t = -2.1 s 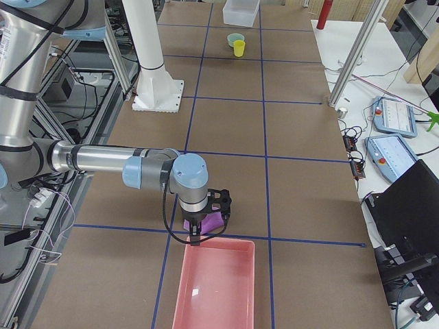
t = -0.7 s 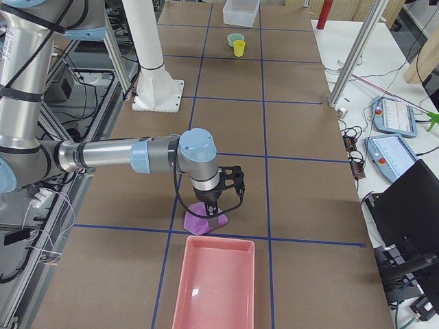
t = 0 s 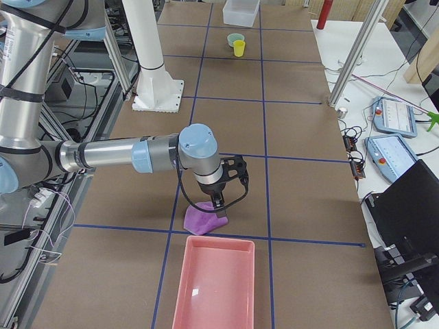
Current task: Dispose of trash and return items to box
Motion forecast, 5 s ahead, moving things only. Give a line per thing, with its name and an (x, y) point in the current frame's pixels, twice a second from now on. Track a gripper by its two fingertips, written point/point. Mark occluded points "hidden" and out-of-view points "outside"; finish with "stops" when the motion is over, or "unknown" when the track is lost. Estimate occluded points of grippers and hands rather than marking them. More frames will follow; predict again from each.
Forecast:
yellow cup: (239, 48) (239, 48) (239, 48) (239, 48) (239, 48) (239, 41) (239, 25) (240, 10) (244, 2) (246, 4) (247, 8)
robot's left gripper: outside (244, 5)/(240, 10) (239, 25)/(237, 30) (240, 37)/(238, 43) (242, 44)/(240, 49) (241, 48)/(241, 48) (238, 36)/(238, 36) (241, 11)/(241, 11) outside (247, 3)/(247, 3) (246, 8)/(246, 8)

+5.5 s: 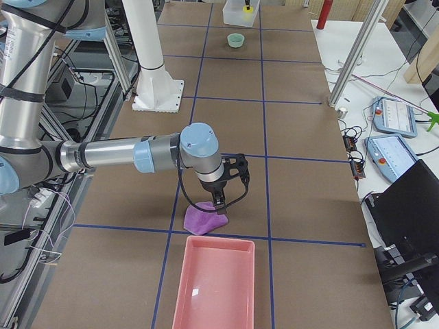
pale green bowl: (235, 40) (235, 40) (235, 40) (235, 40) (235, 40) (235, 40) (236, 40) (237, 32) (238, 21) (238, 13) (239, 8)
robot's left gripper: (248, 15)/(248, 15) (251, 14)/(250, 16) (258, 6)/(256, 10) (259, 3)/(257, 8) (254, 21)/(249, 27) (247, 35)/(241, 40) (244, 41)/(241, 44) (240, 42)/(240, 42) (238, 29)/(238, 29) (244, 11)/(244, 11) outside

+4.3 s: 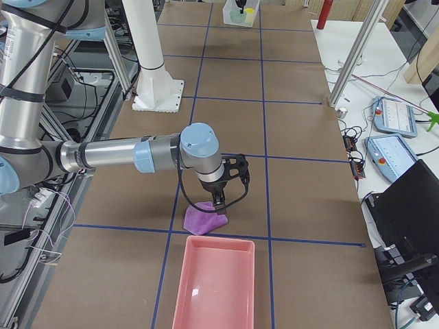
pale green bowl: (238, 16) (239, 10) (239, 5) (240, 1) (240, 5) (240, 8) stops
robot's left gripper: (241, 21)/(241, 22) (247, 0)/(247, 0) outside (244, 2)/(244, 2) (242, 7)/(242, 7) (244, 7)/(242, 9) (252, 1)/(248, 6) outside outside outside outside
robot's right gripper: (219, 188)/(223, 211) (219, 188)/(223, 211) (219, 188)/(223, 211) (219, 187)/(223, 211) (219, 188)/(223, 211) (219, 187)/(223, 211) (220, 187)/(224, 211) (219, 187)/(223, 211) (220, 187)/(223, 211) (225, 173)/(224, 197) (228, 171)/(223, 192)

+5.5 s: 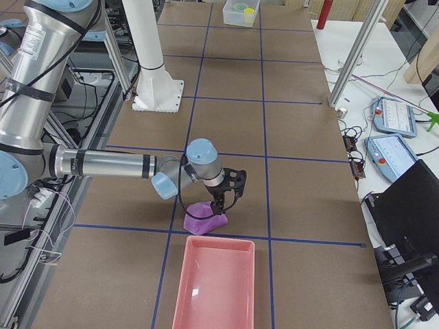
purple cloth: (204, 219) (204, 218) (205, 217) (205, 216) (208, 215) (212, 215) (216, 215) (214, 247) (209, 279) (207, 294) (206, 300)
robot's right gripper: (228, 194)/(222, 214) (218, 198)/(212, 217) (212, 204)/(209, 213) (209, 207)/(208, 207) (211, 196)/(211, 196) (213, 199)/(213, 200) (220, 205)/(220, 205) (221, 234)/(221, 234) (214, 275)/(214, 276) (211, 293)/(211, 294) (233, 258)/(232, 278)

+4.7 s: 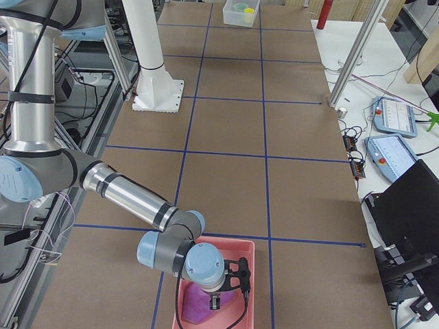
robot's right gripper: (215, 287)/(215, 294) (241, 234)/(239, 260) (242, 195)/(240, 218) (221, 203)/(220, 226) (215, 206)/(212, 229) (216, 204)/(214, 227) (216, 201)/(215, 224) (217, 198)/(216, 220) (218, 197)/(216, 220) (218, 195)/(217, 217) (219, 191)/(219, 213)

